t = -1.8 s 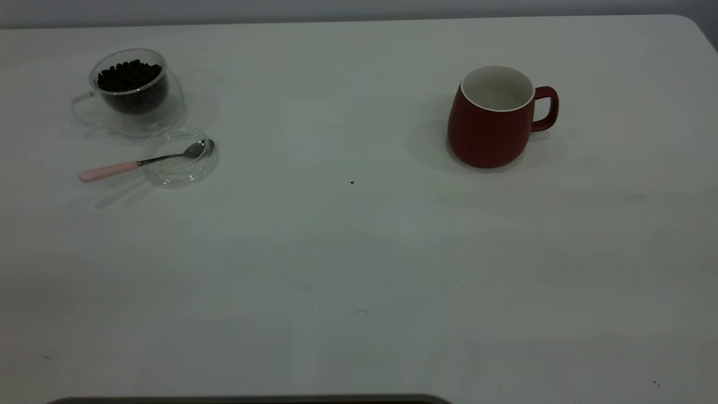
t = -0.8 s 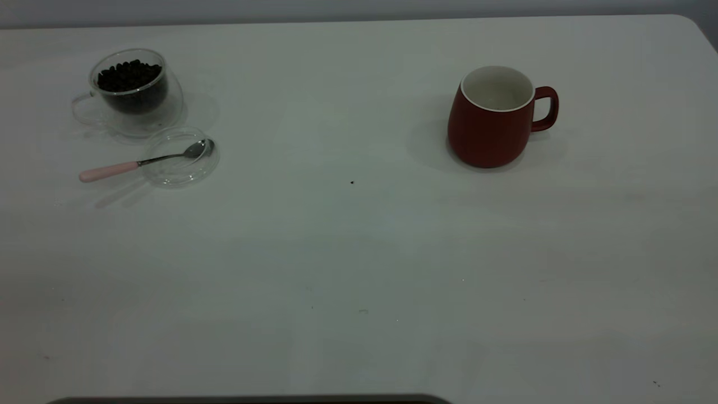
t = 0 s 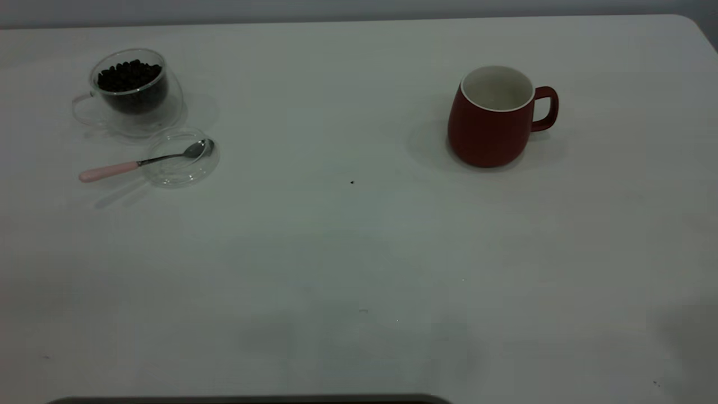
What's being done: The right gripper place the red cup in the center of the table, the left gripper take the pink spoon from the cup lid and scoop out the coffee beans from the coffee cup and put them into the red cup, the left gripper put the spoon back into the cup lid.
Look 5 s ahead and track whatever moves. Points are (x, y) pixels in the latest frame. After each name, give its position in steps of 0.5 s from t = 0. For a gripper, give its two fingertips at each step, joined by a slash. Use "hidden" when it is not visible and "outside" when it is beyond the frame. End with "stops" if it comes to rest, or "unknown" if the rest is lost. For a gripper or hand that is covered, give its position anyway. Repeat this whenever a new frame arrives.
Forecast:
red cup: (497, 117) (497, 117) (497, 117) (495, 117) (433, 120) (378, 118) (370, 116) stops
robot's right gripper: outside outside (620, 120)/(628, 77) (563, 125)/(560, 81) (473, 132)/(470, 90) (376, 118)/(391, 76) (405, 2)/outside outside outside outside outside

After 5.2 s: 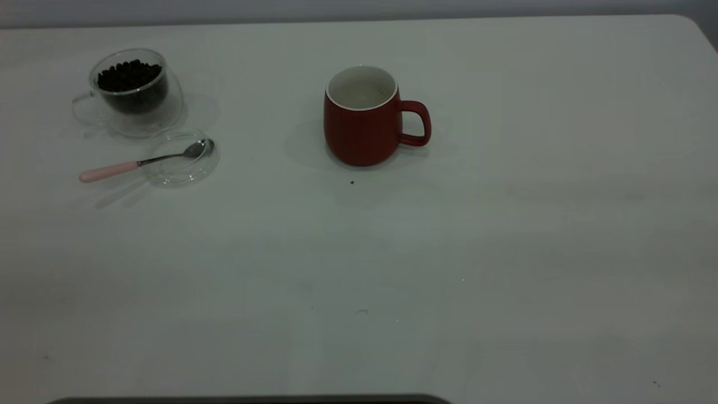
robot's left gripper: outside outside outside outside outside outside outside outside/(36, 68) outside (44, 196)/(56, 152) (105, 183)/(115, 143)

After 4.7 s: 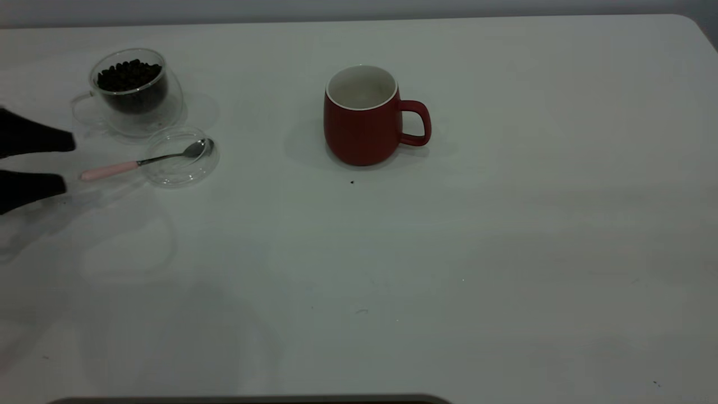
pink-handled spoon: (144, 162) (146, 161) (151, 155) (129, 148) (75, 74) (44, 57) (58, 73) (74, 85) (78, 88) (80, 70) (68, 60)
spoonful of coffee beans: (135, 77) (135, 77) (135, 77) (135, 77) (135, 77) (135, 77) (135, 77) (135, 77) (136, 78) (138, 63) (129, 51)
robot's left gripper: (68, 186)/(78, 144) (115, 182)/(125, 142) (122, 167)/(127, 149) (102, 163)/(104, 156) (18, 88)/(18, 80) outside (15, 75)/(19, 70) (40, 92)/(43, 87) (41, 93)/(43, 86) (43, 79)/(44, 70) (28, 69)/(27, 60)

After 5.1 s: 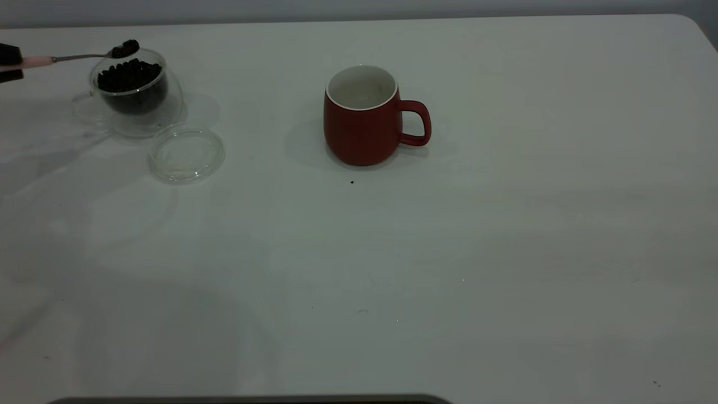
pink-handled spoon: (64, 58) (58, 63) (104, 58) (178, 47) (236, 46) (261, 49) (286, 51) (301, 50) (213, 42) (118, 86) (97, 141)
spoonful of coffee beans: (126, 48) (120, 53) (166, 50) (240, 40) (292, 40) hidden hidden hidden hidden hidden hidden
robot's left gripper: (21, 69)/(20, 60) (13, 74)/(12, 65) (67, 66)/(67, 57) (146, 56)/(146, 47) (210, 53)/(210, 44) (261, 69)/(263, 61) (274, 68)/(276, 64) (274, 54)/(276, 51) (179, 36)/(179, 30) (51, 107)/(51, 100) (52, 146)/(53, 139)

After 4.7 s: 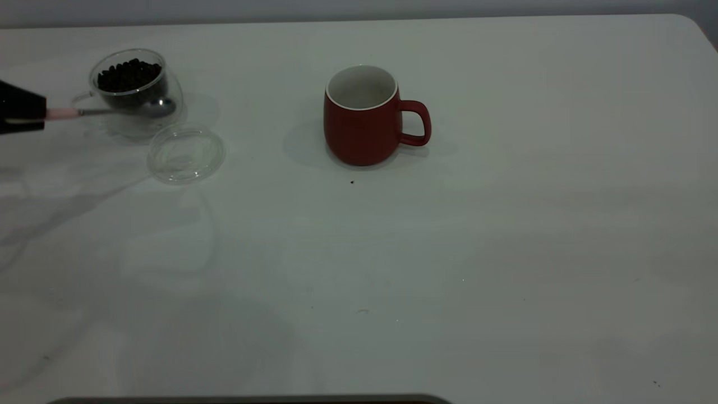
pink-handled spoon: (91, 112) (102, 150) (122, 159) (149, 157) stops
robot's left gripper: (45, 120)/(46, 113) (62, 162)/(64, 156) (84, 174)/(86, 167) (119, 171)/(120, 164) (118, 177)/(122, 159) (86, 154)/(93, 119) (67, 77)/(83, 37) outside/(33, 5) outside outside outside

